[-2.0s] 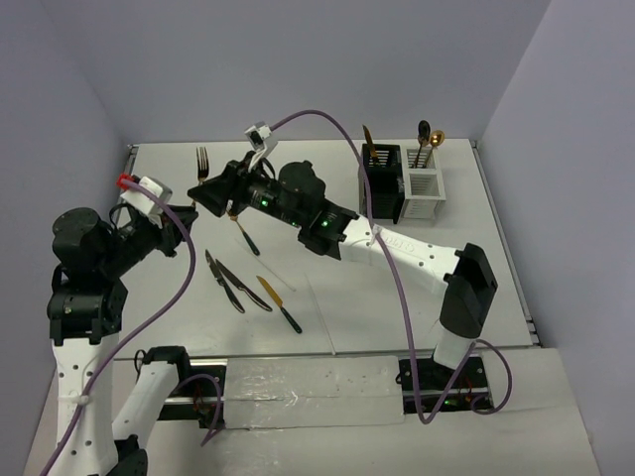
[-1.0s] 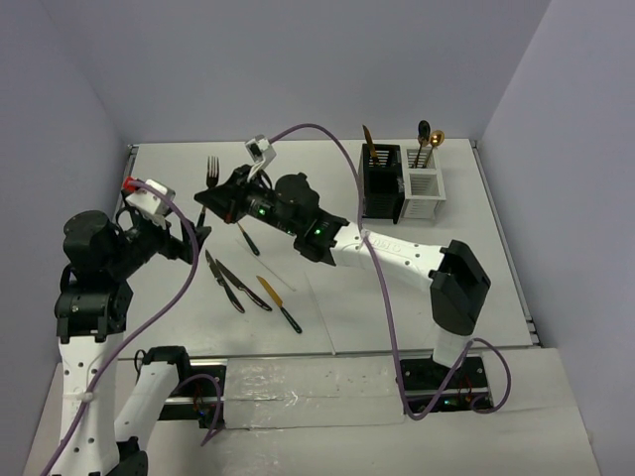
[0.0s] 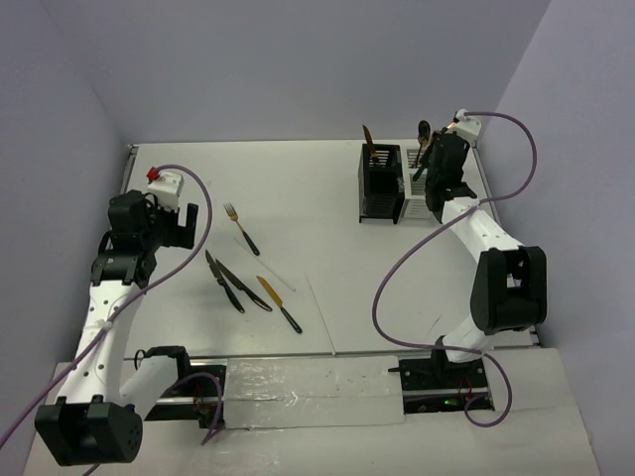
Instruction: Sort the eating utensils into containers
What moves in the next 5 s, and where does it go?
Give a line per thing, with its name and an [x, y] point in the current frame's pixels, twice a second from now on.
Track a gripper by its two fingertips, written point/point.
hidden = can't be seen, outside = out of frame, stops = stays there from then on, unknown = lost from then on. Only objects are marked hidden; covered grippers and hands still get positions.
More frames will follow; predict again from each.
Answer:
gold fork with dark handle: [435, 152] [435, 163] [435, 175] [436, 181] stops
gold knife with dark handle: [280, 304] [280, 304] [280, 304] [280, 304] [280, 304] [282, 302] [282, 302] [298, 202] [368, 124] [376, 130] [376, 145]
robot's left gripper: [156, 216]/[193, 225] [158, 215]/[194, 224] [157, 221]/[193, 229] [148, 260]/[183, 264] [150, 264]/[185, 268] [149, 263]/[184, 267] [149, 263]/[184, 267] [151, 265]/[185, 269] [145, 270]/[180, 273] stops
robot's right gripper: [436, 144]/[436, 144] [435, 157]/[435, 157] [423, 152]/[443, 160] [283, 238]/[302, 230] [281, 311]/[297, 299] [287, 311]/[288, 310] [287, 310]/[288, 310] [297, 220]/[298, 220] [366, 120]/[368, 119] [381, 144]/[382, 144] [376, 146]/[393, 142]

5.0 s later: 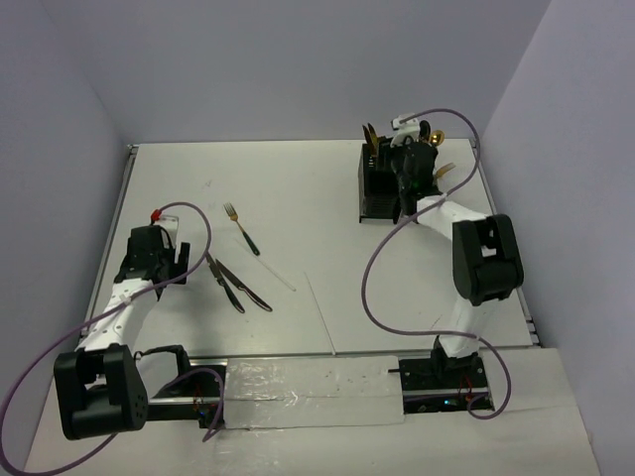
black knife: [243, 286] [243, 286] [243, 286] [244, 285] [277, 308] [278, 311] [277, 312] [275, 308] [281, 307] stops
robot's right gripper: [376, 146]/[393, 142] [256, 208]/[275, 197] [236, 292]/[249, 279] [249, 292]/[251, 290] [281, 311]/[282, 310] [282, 319]/[286, 316] [276, 316]/[281, 312] [278, 309]/[280, 308] [287, 308]/[288, 306] stops

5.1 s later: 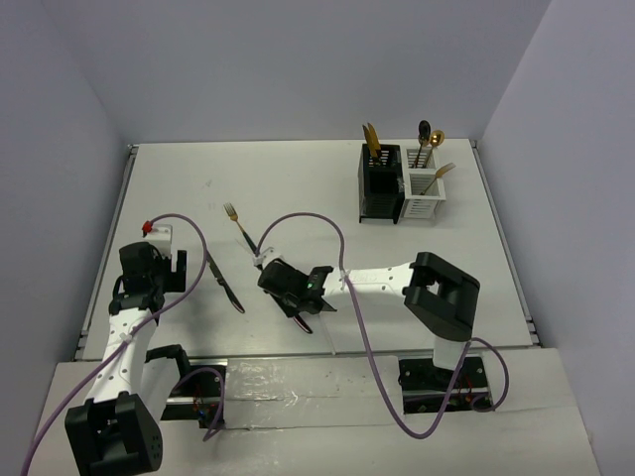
black knife: [285, 305] [284, 303] [285, 297] [309, 221] [348, 129] [371, 122] [374, 137] stops
robot's left gripper: [142, 274]/[177, 275] [142, 274]/[177, 275] [142, 274]/[177, 275] [143, 274]/[177, 275] [140, 257]/[175, 260] [137, 246]/[172, 249] [136, 246]/[171, 249] [145, 248]/[179, 252] [219, 249]/[243, 265] [216, 276]/[240, 290] [214, 283]/[236, 292]
robot's right gripper: [287, 305]/[288, 303] [286, 303]/[287, 302] [286, 299]/[288, 298] [287, 250]/[289, 249] [354, 125]/[357, 125] [376, 122]/[378, 122] [374, 142]/[377, 141] [380, 133]/[401, 128] [336, 154]/[357, 154] [339, 202]/[360, 202] [345, 204]/[366, 204]

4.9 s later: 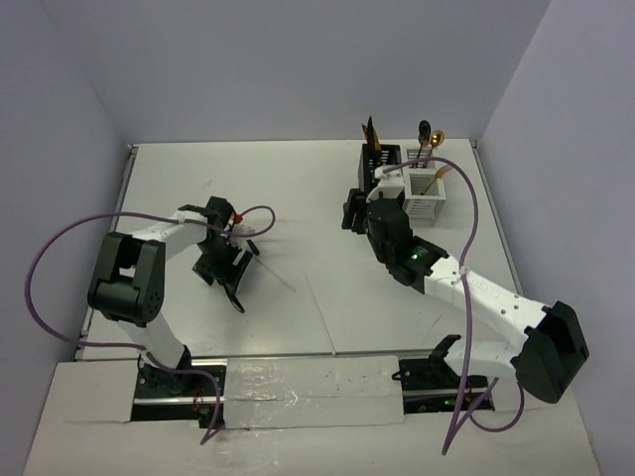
black knife: [224, 282] [224, 282] [213, 280] [211, 280] [211, 280] [211, 281] [210, 277] [210, 269] [212, 263] [215, 255] [217, 252]
robot's left gripper: [213, 283]/[235, 293] [211, 276]/[228, 282] [208, 274]/[218, 277] [203, 268]/[217, 272] [200, 274]/[221, 281] [208, 283]/[215, 286] [211, 284]/[211, 284] [209, 273]/[209, 273] [211, 269]/[211, 269] [216, 260]/[216, 260] [217, 258]/[217, 258]
robot's right gripper: [345, 204]/[366, 204] [349, 203]/[371, 203] [360, 203]/[382, 203] [365, 204]/[387, 204] [366, 203]/[389, 203] [367, 203]/[389, 203] [369, 202]/[391, 202] [333, 214]/[354, 210] [270, 243]/[292, 241] [223, 243]/[236, 246] [214, 243]/[224, 247]

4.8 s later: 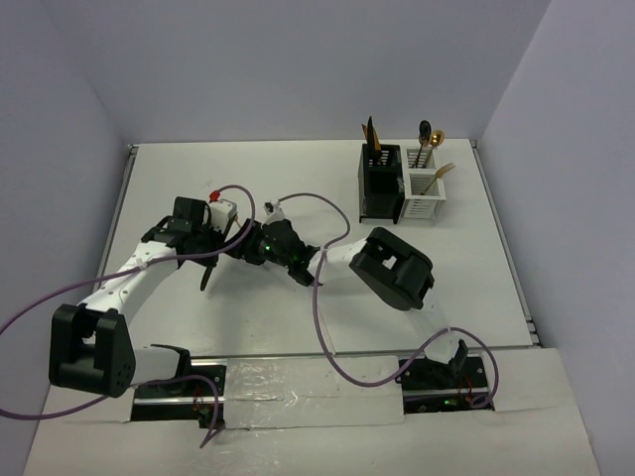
black knife: [216, 253] [217, 252] [245, 214] [304, 166] [375, 122] [379, 138] stops
robot's left gripper: [216, 258]/[216, 258] [217, 257]/[217, 257] [201, 237]/[230, 250] [178, 221]/[212, 234] [179, 244]/[211, 252] [175, 243]/[207, 251] [164, 242]/[197, 249] [159, 265]/[193, 272] [158, 270]/[192, 277] [157, 270]/[191, 277] [152, 240]/[187, 244]
robot's right gripper: [219, 248]/[231, 251] [212, 244]/[214, 246] [227, 238]/[227, 238] [328, 111]/[328, 111] [376, 114]/[376, 114] [379, 143]/[387, 141] [337, 126]/[369, 119] [312, 295]/[336, 282] [315, 320]/[333, 310] [325, 307]/[325, 307] [363, 159]/[363, 159]

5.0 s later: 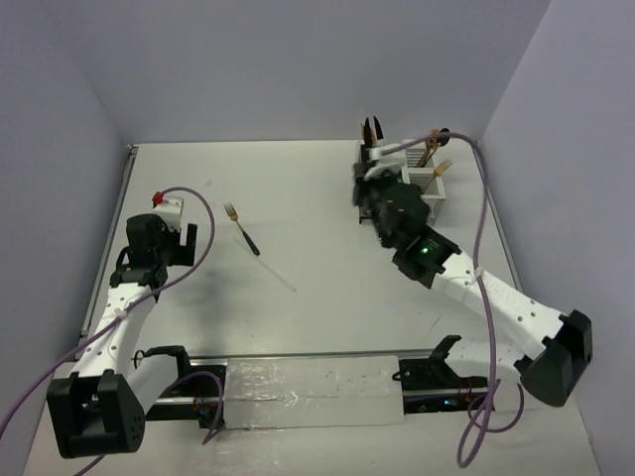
white chopstick: [266, 265] [266, 265] [266, 265] [266, 265] [267, 265] [285, 286] [342, 225] [407, 128] [402, 148] [398, 168] [397, 173]
robot's left gripper: [152, 243]/[187, 248] [150, 237]/[185, 238] [153, 237]/[187, 238] [152, 239]/[187, 241] [154, 239]/[189, 242] [154, 239]/[189, 242] [154, 239]/[189, 242] [156, 238]/[190, 241] [157, 240]/[191, 242] [175, 212]/[209, 218] [229, 237]/[256, 243]
robot's right gripper: [353, 166]/[353, 166] [382, 165]/[382, 165] [366, 170]/[396, 167] [257, 239]/[280, 221] [262, 276]/[275, 264] [281, 288]/[281, 288] [303, 231]/[303, 231] [399, 144]/[399, 144] [395, 160]/[395, 160] [383, 157]/[405, 167] [362, 173]/[388, 178]

